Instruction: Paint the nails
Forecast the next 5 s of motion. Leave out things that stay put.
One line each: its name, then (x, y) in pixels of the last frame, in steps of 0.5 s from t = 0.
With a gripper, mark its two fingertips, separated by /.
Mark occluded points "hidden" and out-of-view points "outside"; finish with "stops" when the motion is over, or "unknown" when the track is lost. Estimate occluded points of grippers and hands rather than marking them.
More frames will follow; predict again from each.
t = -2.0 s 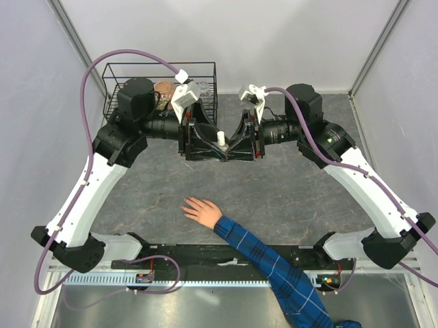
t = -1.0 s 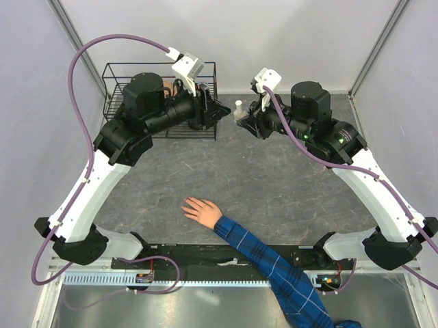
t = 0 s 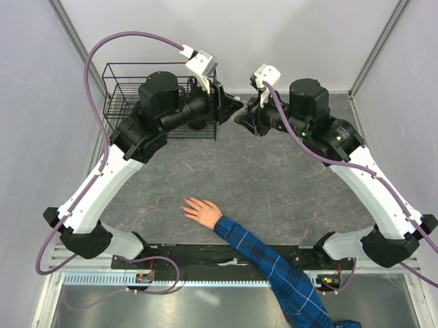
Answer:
nail polish bottle with white cap: (238, 109) (238, 113) (233, 129) (228, 138) (233, 121) (234, 118) (236, 115) (236, 115) (234, 145) (236, 136) (238, 116)
robot's left gripper: (235, 98)/(242, 103) (240, 101)/(242, 103) (238, 125)/(238, 127) (231, 129)/(228, 137) (214, 110)/(222, 120) (224, 99)/(234, 105) (228, 102)/(238, 109) (239, 107)/(242, 110) (242, 140)/(242, 141) (230, 126)/(228, 136) (218, 107)/(226, 119)
robot's right gripper: (237, 118)/(240, 114) (236, 119)/(239, 115) (230, 143)/(231, 138) (225, 150)/(225, 145) (232, 130)/(234, 125) (235, 124)/(238, 120) (235, 124)/(238, 120) (235, 124)/(238, 120) (235, 153)/(236, 148) (232, 148)/(233, 143) (238, 125)/(241, 121)

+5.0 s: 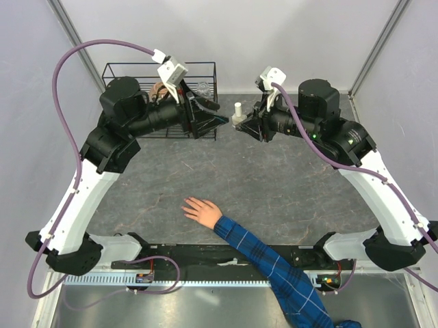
nail polish bottle with white cap: (238, 115) (240, 113) (242, 114) (236, 137) (238, 132) (243, 117) (245, 115) (244, 120) (238, 137) (242, 128) (249, 114)
robot's left gripper: (220, 106)/(228, 117) (237, 98)/(245, 106) (246, 106)/(247, 107) (243, 134)/(243, 134) (230, 113)/(229, 123) (228, 104)/(235, 114) (237, 100)/(246, 106) (250, 112)/(250, 112) (239, 136)/(235, 140) (225, 108)/(226, 119) (240, 96)/(248, 103)
robot's right gripper: (238, 125)/(241, 121) (240, 123)/(244, 119) (240, 123)/(244, 119) (236, 150)/(237, 145) (234, 145)/(235, 141) (243, 127)/(246, 122) (244, 125)/(248, 120) (243, 128)/(246, 123) (234, 156)/(234, 151) (241, 136)/(243, 131) (249, 123)/(252, 118)

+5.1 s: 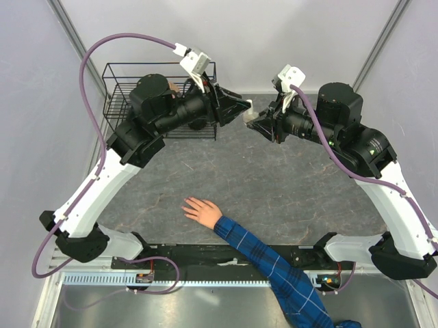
nail polish bottle with white cap: (250, 113) (251, 113) (240, 140) (240, 136) (247, 124) (248, 123) (244, 125) (223, 123) (180, 143) (144, 168) (142, 171)
robot's left gripper: (242, 97)/(250, 103) (254, 102)/(255, 103) (245, 128)/(244, 130) (231, 117)/(227, 128) (226, 105)/(230, 112) (239, 111)/(245, 117) (245, 115)/(249, 119) (243, 115)/(243, 115) (183, 136)/(183, 136) (141, 163)/(141, 163) (140, 166)/(140, 166)
robot's right gripper: (249, 122)/(253, 118) (250, 122)/(254, 118) (241, 148)/(242, 142) (237, 148)/(238, 143) (248, 133)/(251, 128) (250, 133)/(253, 128) (248, 134)/(251, 129) (244, 138)/(254, 123) (252, 139)/(274, 121) (253, 137)/(276, 124) (254, 137)/(278, 124)

